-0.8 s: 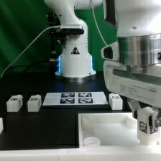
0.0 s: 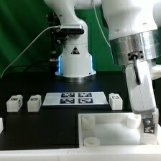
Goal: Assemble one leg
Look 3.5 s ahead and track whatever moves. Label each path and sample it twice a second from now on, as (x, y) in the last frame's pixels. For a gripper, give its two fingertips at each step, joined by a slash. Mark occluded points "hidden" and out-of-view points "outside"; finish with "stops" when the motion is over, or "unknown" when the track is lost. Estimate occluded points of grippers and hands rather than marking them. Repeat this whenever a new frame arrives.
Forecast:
white table leg with marker tags: (149, 126) (149, 126) (149, 126) (149, 126) (150, 126) (150, 126) (146, 126) (146, 126)
gripper: (148, 118)/(149, 124) (143, 112)/outside (135, 116)/outside (141, 119)/outside (146, 118)/(158, 123) (151, 118)/(156, 125) (152, 118)/(152, 124) (157, 112)/(160, 123)

